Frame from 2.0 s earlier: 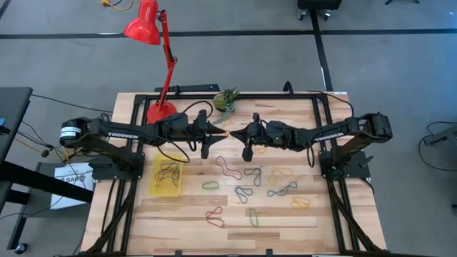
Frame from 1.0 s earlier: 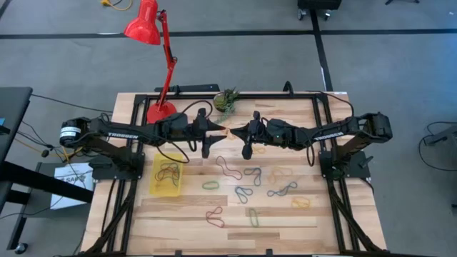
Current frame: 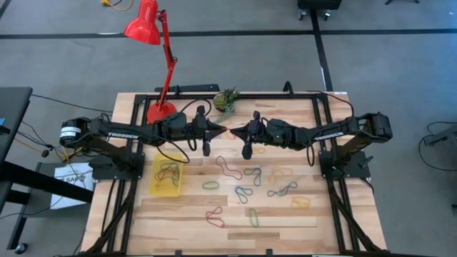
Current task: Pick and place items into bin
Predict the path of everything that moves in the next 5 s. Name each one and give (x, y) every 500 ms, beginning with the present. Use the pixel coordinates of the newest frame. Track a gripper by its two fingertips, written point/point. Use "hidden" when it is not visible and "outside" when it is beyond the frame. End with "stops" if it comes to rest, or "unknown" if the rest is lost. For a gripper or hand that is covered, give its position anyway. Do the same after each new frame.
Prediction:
red rubber band: (228, 132) (225, 138) (216, 139) hidden hidden hidden hidden hidden hidden (168, 169) (168, 169)
robot's left gripper: (226, 128)/(226, 129) (225, 129)/(225, 129) (205, 134)/(205, 134) (165, 154)/(165, 154) (165, 166)/(165, 166) (171, 171)/(171, 171) (174, 170)/(174, 170) (175, 164)/(175, 164) (175, 160)/(177, 166) (187, 150)/(189, 156) (187, 146)/(190, 152)
robot's right gripper: (230, 131)/(230, 131) (230, 134)/(232, 130) (239, 148)/(240, 144) (239, 148)/(240, 144) (239, 145)/(240, 141) (239, 146)/(240, 142) (240, 146)/(241, 142) (240, 146)/(241, 142) (240, 147)/(241, 143) (234, 156)/(235, 152) (227, 169)/(228, 165)

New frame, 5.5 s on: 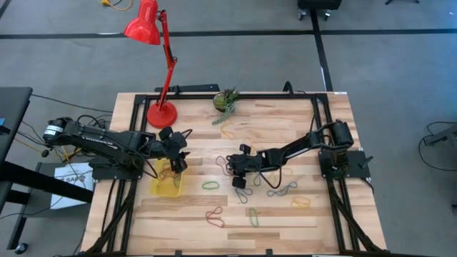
red rubber band: (228, 168) (228, 168) (225, 168) (223, 158) (221, 154) (220, 155) (219, 155) (191, 154) hidden hidden hidden
robot's left gripper: (187, 146)/(190, 152) (187, 146)/(190, 152) (190, 146)/(193, 152) (212, 148)/(213, 155) (221, 146)/(222, 153) (221, 150)/(221, 150) (219, 147)/(219, 147) (193, 146)/(193, 146) (156, 167)/(156, 167) (162, 170)/(162, 170) (171, 167)/(172, 170)
robot's right gripper: (229, 170)/(230, 166) (229, 172)/(229, 168) (227, 168)/(227, 168) (222, 150)/(222, 150) (221, 151)/(221, 151) (221, 150)/(221, 150) (224, 153)/(225, 150) (232, 156)/(232, 152) (233, 156)/(234, 152) (232, 153)/(233, 149) (232, 150)/(233, 147)

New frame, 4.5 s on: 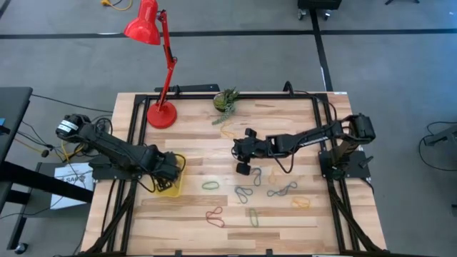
yellow rubber band: (227, 131) (227, 131) (227, 131) (227, 131) (227, 131) (227, 131) (224, 135) (223, 146) (223, 156) (222, 163) hidden
robot's left gripper: (161, 170)/(161, 170) (171, 167)/(172, 169) (184, 159)/(185, 164) (191, 138)/(193, 143) (189, 133)/(192, 138) (189, 134)/(192, 138) (189, 134)/(192, 139) (201, 139)/(203, 145) (222, 158)/(222, 164) (224, 157)/(224, 159) (214, 150)/(214, 150)
robot's right gripper: (232, 153)/(233, 149) (232, 150)/(233, 147) (232, 147)/(233, 143) (228, 138)/(229, 135) (226, 134)/(228, 128) (226, 136)/(228, 133) (222, 138)/(222, 138) (224, 156)/(224, 156) (223, 160)/(223, 160) (223, 159)/(223, 159) (236, 162)/(236, 159)

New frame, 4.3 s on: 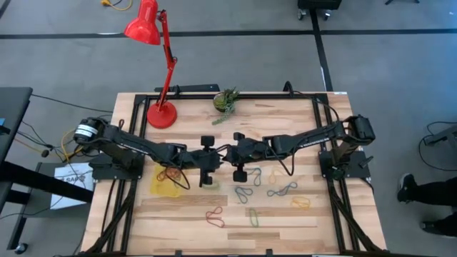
yellow rubber band: (222, 163) hidden hidden hidden hidden hidden hidden (169, 176) stops
yellow rubber band: hidden hidden hidden hidden hidden (254, 147) (254, 147) (254, 147) (254, 147) (248, 149) (235, 156)
robot's left gripper: (224, 157)/(223, 162) (221, 156)/(221, 156) (192, 144)/(192, 144) (162, 163)/(162, 163) (165, 166)/(166, 169) (176, 163)/(177, 168) (181, 147)/(182, 152) (195, 150)/(197, 155) (196, 150)/(197, 155) (196, 149)/(197, 154) (215, 151)/(217, 156)
robot's right gripper: (223, 160)/(223, 160) (229, 160)/(229, 158) (240, 161)/(240, 158) (238, 159)/(239, 156) (238, 159)/(239, 156) (264, 146)/(264, 143) (282, 161)/(283, 159) (258, 153)/(259, 150) (253, 152)/(254, 148) (250, 148)/(250, 147) (230, 155)/(230, 155)

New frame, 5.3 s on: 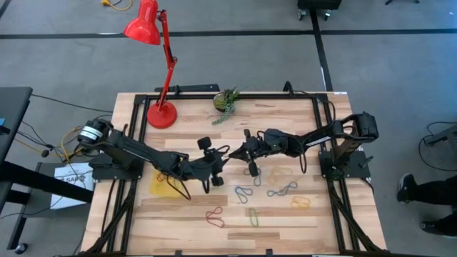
yellow rubber band: (230, 160) (229, 161) (229, 161) hidden hidden hidden hidden hidden hidden hidden (170, 176)
robot's left gripper: (227, 152)/(229, 157) (229, 153)/(230, 158) (228, 157)/(228, 157) (227, 155)/(227, 155) (212, 146)/(212, 146) (169, 161)/(169, 161) (169, 165)/(169, 165) (169, 162)/(171, 166) (176, 170)/(178, 174) (180, 167)/(182, 171) (209, 156)/(210, 160)
robot's right gripper: (229, 156)/(229, 156) (229, 157)/(229, 157) (229, 158)/(229, 158) (230, 160)/(230, 157) (232, 162)/(231, 158) (233, 163)/(233, 159) (233, 162)/(233, 158) (233, 160)/(233, 157) (237, 163)/(237, 159) (242, 164)/(242, 161) (250, 177)/(249, 173)

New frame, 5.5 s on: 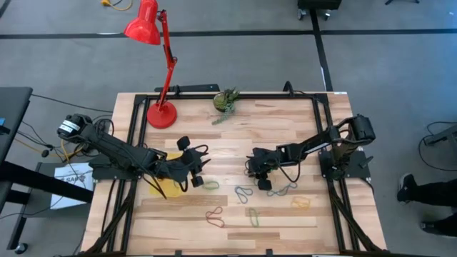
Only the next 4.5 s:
blue rubber band: (253, 176) (248, 173) (230, 164) (225, 161) (224, 161) (224, 161) hidden (178, 180) hidden hidden
robot's left gripper: (209, 154)/(210, 159) (208, 153)/(210, 157) (211, 150)/(213, 155) (220, 154)/(220, 160) (222, 152)/(222, 158) (222, 153)/(222, 153) (201, 142)/(201, 142) (161, 166)/(161, 166) (158, 164)/(161, 168) (181, 162)/(183, 168)
robot's right gripper: (249, 176)/(248, 173) (242, 174)/(242, 174) (228, 162)/(228, 162) (224, 157)/(224, 157) (223, 156)/(223, 156) (223, 154)/(223, 154) (227, 160)/(227, 157) (229, 162)/(229, 158) (229, 162)/(229, 157) (229, 172)/(228, 167)

